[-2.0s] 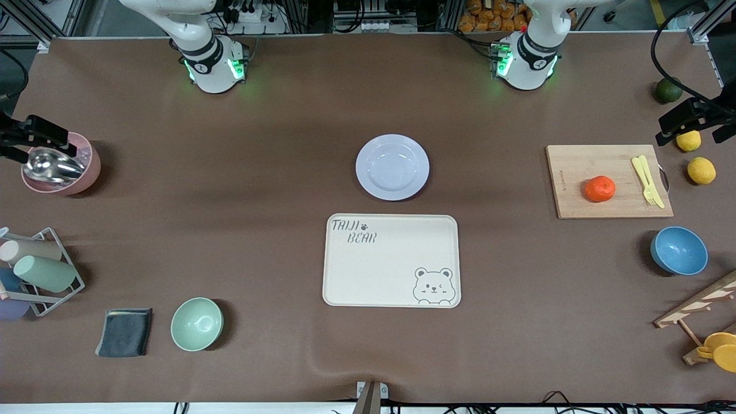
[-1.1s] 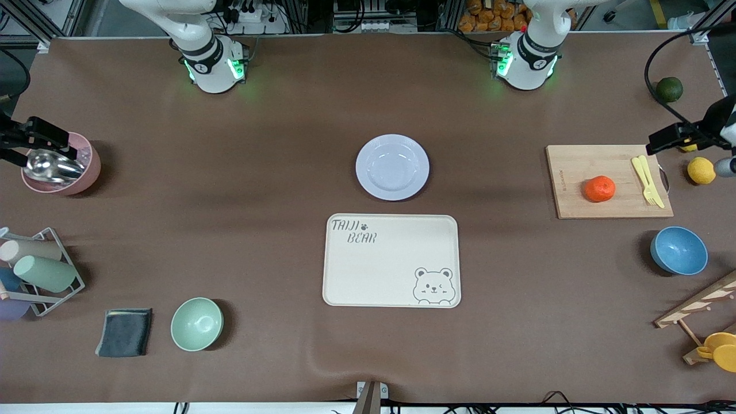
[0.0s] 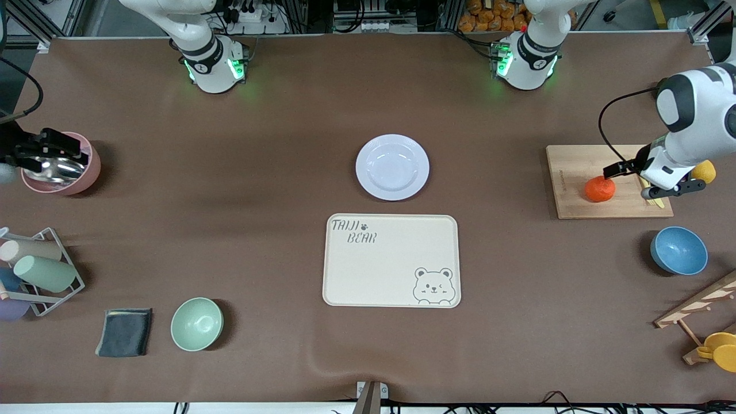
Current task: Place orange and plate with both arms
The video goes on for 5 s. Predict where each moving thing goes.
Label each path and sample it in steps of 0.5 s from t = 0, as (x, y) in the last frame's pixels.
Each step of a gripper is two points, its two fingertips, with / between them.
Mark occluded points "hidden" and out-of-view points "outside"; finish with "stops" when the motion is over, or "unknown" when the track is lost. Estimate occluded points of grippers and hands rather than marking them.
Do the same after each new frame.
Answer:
orange: (599, 189) (599, 189) (599, 189) (601, 189) (598, 191) (556, 197) (478, 182) hidden hidden hidden (392, 164)
robot's left gripper: (608, 176)/(639, 170) (597, 185)/(627, 180) (592, 189)/(620, 183) (590, 190)/(615, 185) (589, 193)/(610, 190) (546, 195)/(570, 196) (472, 182)/(496, 180) (397, 161)/(418, 154) (387, 162)/(406, 155) (381, 171)/(405, 162) (402, 192)/(430, 179)
robot's right gripper: (42, 168)/(85, 161) (88, 165)/(123, 158) (110, 173)/(140, 167) (132, 177)/(159, 171) (153, 179)/(175, 175) (182, 182)/(200, 180) (220, 183)/(237, 181) (258, 186)/(273, 183) (283, 190)/(297, 186) (304, 187)/(318, 184) (319, 184)/(331, 179)

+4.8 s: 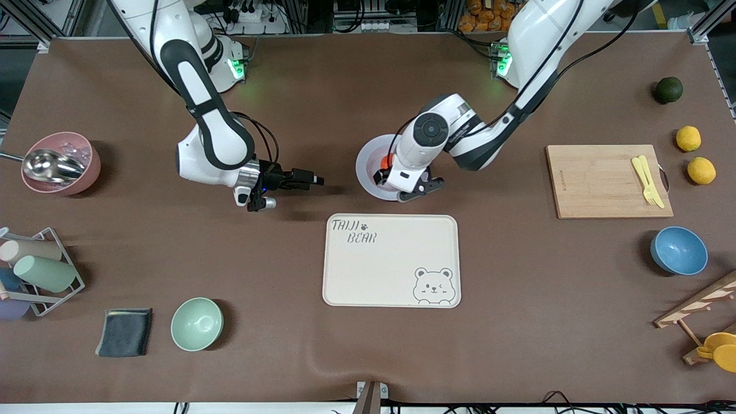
orange: (392, 164) (392, 164) (392, 164) (392, 164) (392, 164) (393, 164) (396, 167) (401, 170) (402, 181) (397, 206) (397, 237)
white plate: (392, 167) (392, 167) (392, 167) (392, 167) (392, 167) (393, 167) (395, 168) (399, 170) (401, 181) (396, 206) (395, 236)
robot's left gripper: (383, 181)/(409, 171) (433, 204)/(462, 186) (517, 220)/(550, 199) (556, 210)/(593, 191) (615, 198)/(659, 187) (649, 183)/(696, 173) (650, 179)/(697, 171) (632, 164)/(677, 158) (623, 161)/(669, 156) stops
robot's right gripper: (310, 186)/(323, 182) (333, 177)/(344, 172) (343, 175)/(353, 169) (349, 171)/(359, 166) (355, 169)/(363, 165) (363, 167)/(370, 164) (370, 166)/(371, 165) (372, 169)/(373, 169) (375, 171)/(376, 170) (369, 199)/(370, 198) (370, 230)/(371, 230)

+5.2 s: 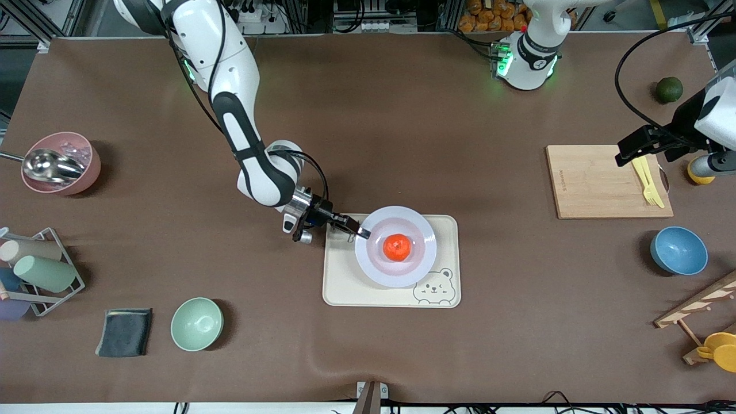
robot's left gripper: (620, 162)/(665, 158) (619, 163)/(664, 158) (619, 163)/(664, 158) (618, 163)/(663, 158) (618, 163)/(663, 159) (618, 164)/(663, 159) (618, 164)/(663, 159) (621, 162)/(666, 157) (628, 148)/(675, 143) stops
robot's right gripper: (369, 236)/(370, 236) (365, 240)/(366, 240) (362, 239)/(367, 240) (357, 241)/(364, 242) (349, 241)/(358, 243) (327, 246)/(337, 249) (273, 248)/(286, 251) (208, 248)/(229, 246) (180, 244)/(201, 241) (144, 244)/(170, 239) (84, 219)/(117, 212)

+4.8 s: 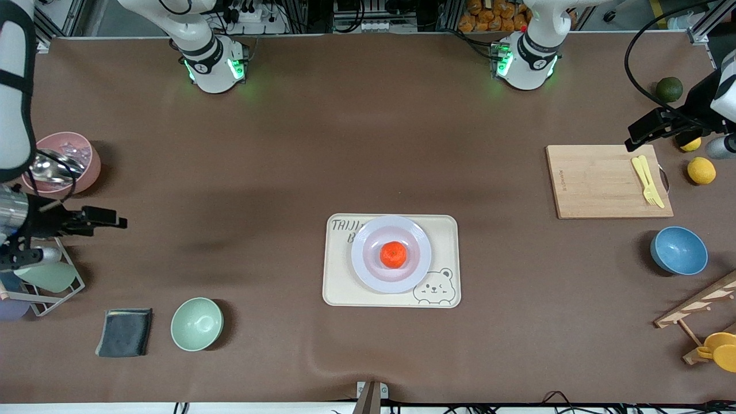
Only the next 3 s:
robot's left gripper: (629, 148)/(676, 142) (631, 148)/(677, 142) (634, 148)/(680, 142) (636, 149)/(683, 143) (640, 148)/(687, 142) (641, 145)/(689, 140) (645, 142)/(695, 136)
robot's right gripper: (93, 230)/(124, 223) (62, 193)/(100, 187) (46, 164)/(88, 158) (37, 164)/(84, 160) (30, 164)/(78, 161) stops

